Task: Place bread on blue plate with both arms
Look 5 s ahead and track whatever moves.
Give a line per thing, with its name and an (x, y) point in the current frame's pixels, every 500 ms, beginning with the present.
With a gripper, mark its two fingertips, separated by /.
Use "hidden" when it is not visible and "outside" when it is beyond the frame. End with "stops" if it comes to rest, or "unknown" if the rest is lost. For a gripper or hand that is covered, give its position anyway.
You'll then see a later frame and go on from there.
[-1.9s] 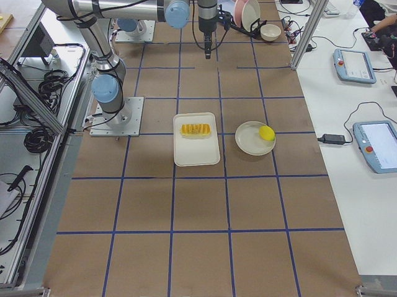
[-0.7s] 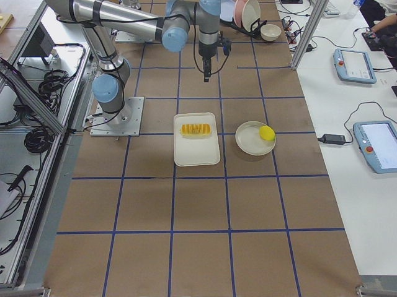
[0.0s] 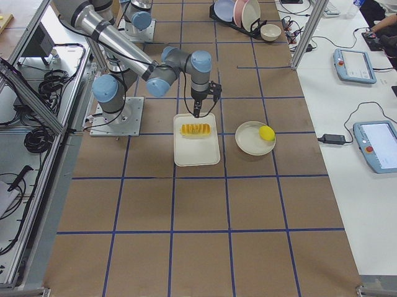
yellow ridged bread: (195, 129) (195, 129) (195, 129) (195, 119) (195, 99) (194, 81) (193, 64) (192, 46) (192, 38) stops
blue plate: (225, 9) (225, 9) (225, 9) (225, 9) (225, 9) (224, 7) (222, 5) (221, 2) (220, 11) (220, 30) (220, 49)
robot's left gripper: outside outside (230, 1)/(230, 4) (228, 4)/(228, 6) (226, 5)/(226, 5) (227, 3)/(227, 3) outside outside outside (220, 21)/(220, 21) (223, 41)/(223, 42)
robot's right gripper: (199, 105)/(197, 118) (204, 121)/(201, 134) (204, 126)/(201, 138) (204, 129)/(204, 132) (203, 107)/(202, 110) (205, 74)/(205, 74) (203, 46)/(203, 46) stops

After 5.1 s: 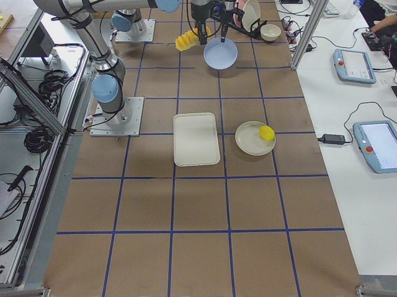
yellow ridged bread: (192, 39) (193, 41) (197, 43) (207, 45) (215, 50) (224, 55) (223, 57) (224, 63) stops
blue plate: (220, 53) (219, 59) (219, 63) stops
robot's left gripper: (223, 44)/(223, 44) (223, 47)/(222, 48) (225, 32)/(224, 37) (219, 5)/(218, 12) outside outside outside stops
robot's right gripper: (201, 45)/(201, 45) (201, 46)/(201, 46) (205, 48)/(205, 48) (216, 50)/(216, 50) (224, 55)/(224, 55) (230, 57)/(230, 57) (229, 60)/(229, 60) (225, 57)/(230, 62) (223, 55)/(232, 62) (225, 45)/(234, 51) (229, 39)/(237, 46)

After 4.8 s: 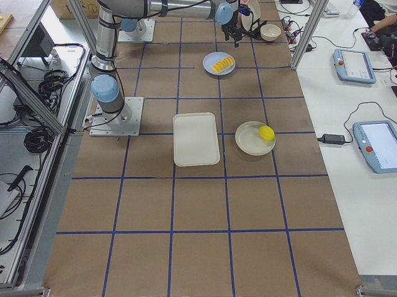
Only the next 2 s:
robot's right gripper: (229, 40)/(237, 47) (226, 37)/(233, 45) (217, 37)/(223, 47) (201, 44)/(204, 55) (201, 44)/(203, 55)

